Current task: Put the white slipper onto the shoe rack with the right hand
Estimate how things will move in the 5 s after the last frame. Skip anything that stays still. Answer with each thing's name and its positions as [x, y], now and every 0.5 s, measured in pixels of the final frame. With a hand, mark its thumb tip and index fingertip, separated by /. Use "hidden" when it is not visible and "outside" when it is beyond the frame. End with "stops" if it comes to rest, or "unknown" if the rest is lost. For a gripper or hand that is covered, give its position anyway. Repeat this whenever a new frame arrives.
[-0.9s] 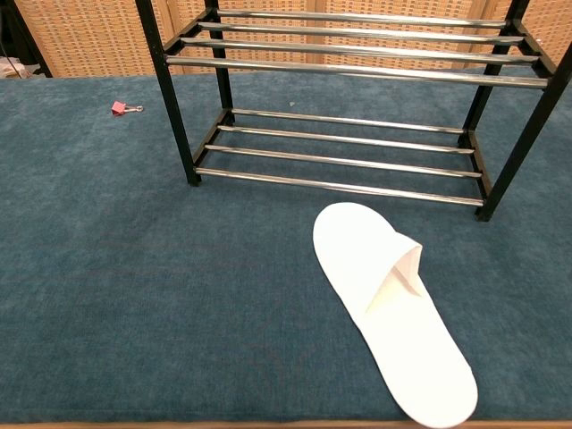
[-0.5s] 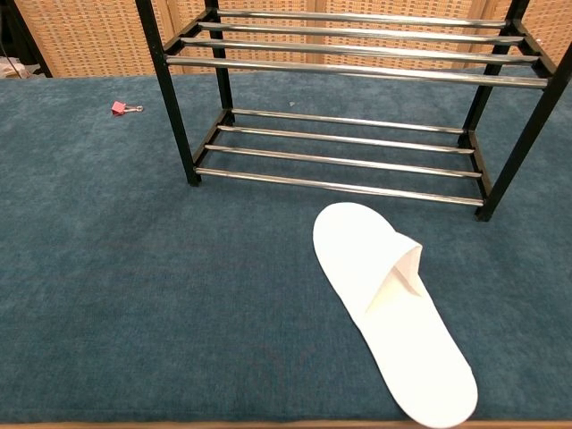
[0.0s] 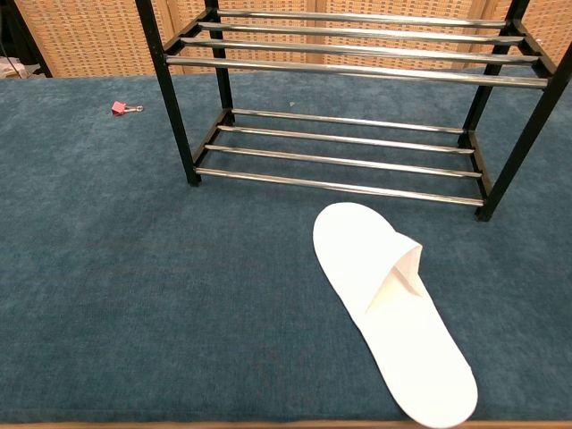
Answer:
white slipper: [394, 312] [394, 312] [394, 312] [394, 310] [395, 300] [394, 289] [387, 263] [384, 248] [381, 219] [379, 196] [383, 186]
white and black robot hand: outside [510, 298]/[433, 205] [457, 289]/[393, 211] [411, 278]/[362, 218] [397, 256]/[367, 225] [387, 235]/[371, 225] [383, 201]/[369, 191] [384, 187]/[374, 178] [386, 162]/[380, 154] [388, 143]/[384, 135] [390, 135]/[386, 128]

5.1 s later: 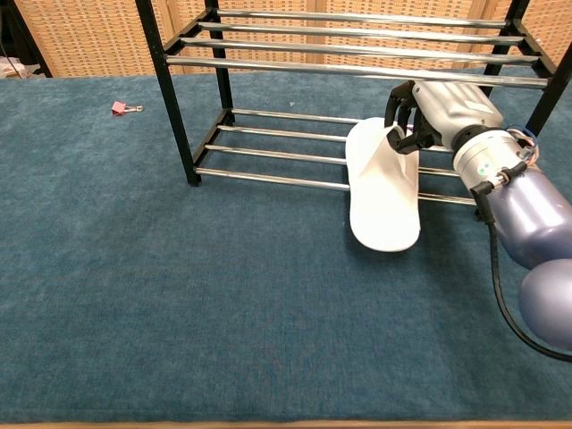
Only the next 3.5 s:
white slipper: [383, 184] [381, 176] [388, 166] [383, 161] stops
white and black robot hand: [391, 134]/[387, 127] [391, 131]/[389, 123] [401, 123]/[399, 116] [382, 155]/[385, 93] [387, 163]/[386, 102] [382, 195]/[367, 122] [461, 295]/[399, 218] outside

